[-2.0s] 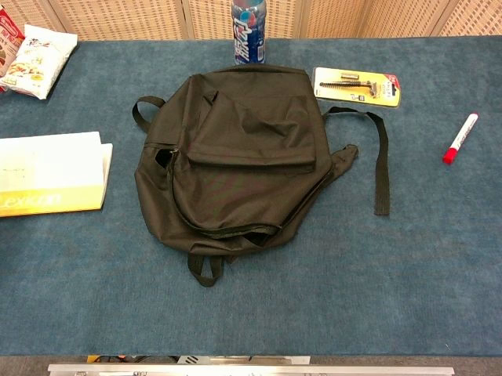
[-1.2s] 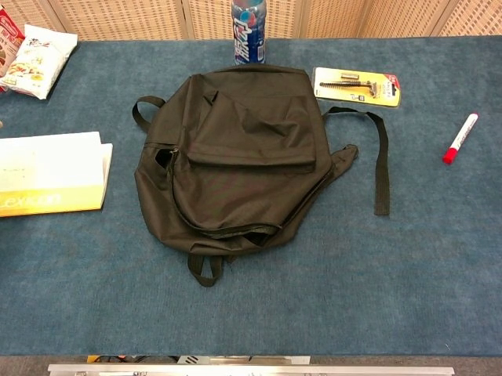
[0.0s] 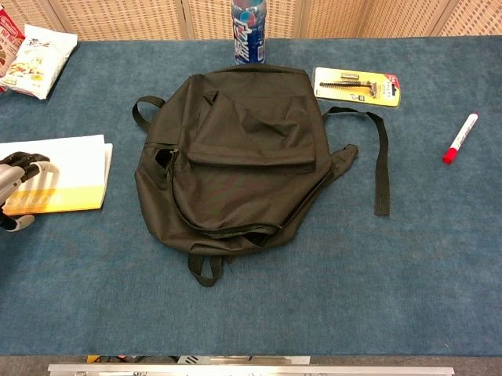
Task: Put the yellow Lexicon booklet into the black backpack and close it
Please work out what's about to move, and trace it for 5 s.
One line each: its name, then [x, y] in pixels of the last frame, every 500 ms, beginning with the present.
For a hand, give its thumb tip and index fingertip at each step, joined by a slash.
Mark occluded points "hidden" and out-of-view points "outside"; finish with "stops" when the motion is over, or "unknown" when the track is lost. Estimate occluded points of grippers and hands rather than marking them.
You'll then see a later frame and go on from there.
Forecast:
yellow and white Lexicon booklet: [49, 175] [49, 175] [49, 175] [52, 158] [55, 148] [56, 147] [56, 149] [57, 138] [56, 128] [57, 130] [60, 118]
left robot hand: [33, 218]/[49, 168] [34, 214]/[48, 165] [34, 213]/[49, 165] [36, 191]/[43, 159] [33, 175]/[35, 156] [30, 172]/[31, 162] [29, 172]/[31, 164] [30, 158]/[33, 149] [22, 136]/[27, 126] [16, 120]/[22, 110] [12, 109]/[18, 99]

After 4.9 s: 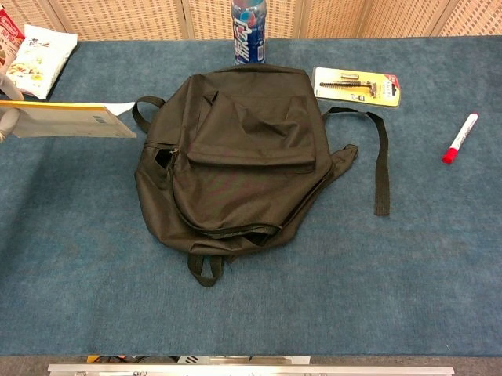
yellow and white Lexicon booklet: [60, 119] [59, 113] [56, 115] [49, 122] [41, 125] [36, 123] [42, 122] [57, 124] [88, 132] [122, 145] [159, 159]
black backpack: [235, 161] [235, 161] [235, 161] [235, 161] [235, 161] [235, 161] [236, 161] [238, 152] [237, 143] [235, 138] [234, 138]
left robot hand: [15, 111]/[20, 100] [2, 102]/[8, 92] [0, 105]/[2, 94] outside outside outside outside [0, 121]/[2, 109] [26, 125]/[30, 115] [73, 139]/[78, 128] [106, 155]/[111, 145]
right robot hand: outside outside [481, 138]/[462, 73] [344, 199]/[307, 136] [282, 240]/[242, 190] [256, 226]/[227, 185] [264, 148]/[254, 124] [272, 81]/[269, 65] [264, 48]/[262, 33] [256, 34]/[255, 18] [251, 38]/[251, 20]

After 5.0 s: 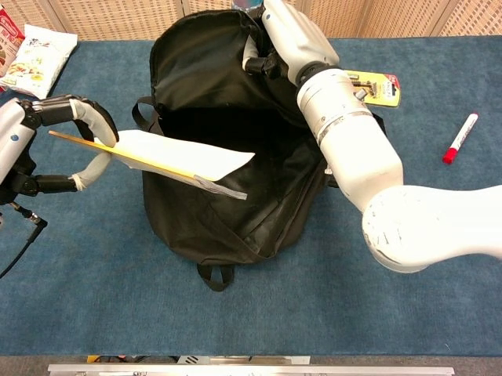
yellow and white Lexicon booklet: [159, 159] [188, 164] [217, 168] [214, 157] [201, 155] [175, 122] [179, 135] [198, 148] [206, 143] [195, 147] [190, 147]
black backpack: [234, 138] [230, 138] [227, 135] [216, 132] [197, 128] [187, 130] [187, 132] [191, 132] [195, 132] stops
left robot hand: [106, 155]/[111, 145] [134, 156]/[139, 146] [167, 155]/[173, 145] [173, 144]/[178, 132] [166, 143]/[169, 132] [140, 123]/[144, 110] [143, 141]/[147, 131] [166, 161]/[173, 152] [175, 157]/[183, 148] [172, 178]/[182, 114] [151, 183]/[155, 96]
right robot hand: [251, 38]/[251, 20] [231, 39]/[234, 22] [228, 30]/[228, 13] [198, 20]/[199, 4] [191, 2]/[191, 0] [195, 5]/[195, 0] [194, 5]/[194, 0] [193, 6]/[193, 0] [192, 9]/[192, 0] [198, 10]/[198, 0] [206, 12]/[205, 0]

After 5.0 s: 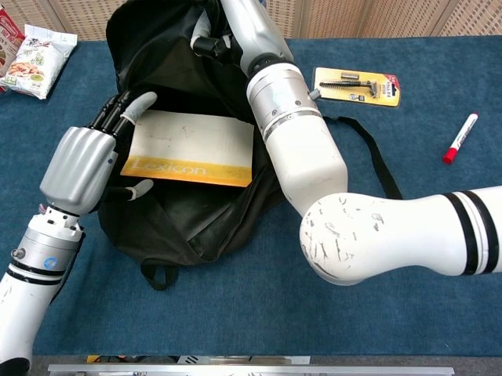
yellow and white Lexicon booklet: [190, 147] [190, 148] [192, 150] [197, 150] [200, 150] [200, 150] [200, 153] [199, 158] [199, 159] [199, 160] hidden
black backpack: [196, 132] [196, 132] [197, 132] [199, 132] [201, 132] [203, 134] [204, 142] [203, 156] [204, 158] [205, 162] [207, 163]
left robot hand: [151, 183]/[155, 96] [145, 183]/[151, 97] [146, 182]/[153, 96] [155, 180]/[163, 94] [157, 179]/[165, 94] [134, 185]/[139, 95] [95, 184]/[94, 92] [59, 179]/[53, 86] [45, 173]/[37, 79] [37, 170]/[27, 74] [29, 167]/[18, 71]
right robot hand: [206, 12]/[205, 0] [204, 15]/[204, 0] [204, 17]/[203, 0] [204, 15]/[204, 0] [206, 15]/[205, 1] [211, 22]/[209, 5] [206, 42]/[197, 22] [181, 94]/[173, 67] [185, 144]/[171, 84] [183, 192]/[156, 119] [216, 190]/[178, 101]

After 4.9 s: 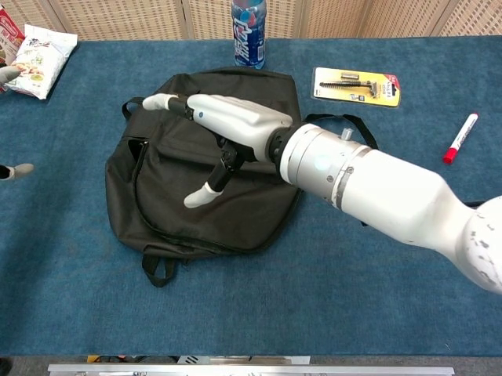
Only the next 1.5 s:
left robot hand: [33, 167]/[20, 70] [15, 168]/[9, 73] [1, 169]/[0, 74] outside
right robot hand: [186, 203]/[144, 104] [338, 138]/[313, 86] [460, 85]/[447, 71] outside

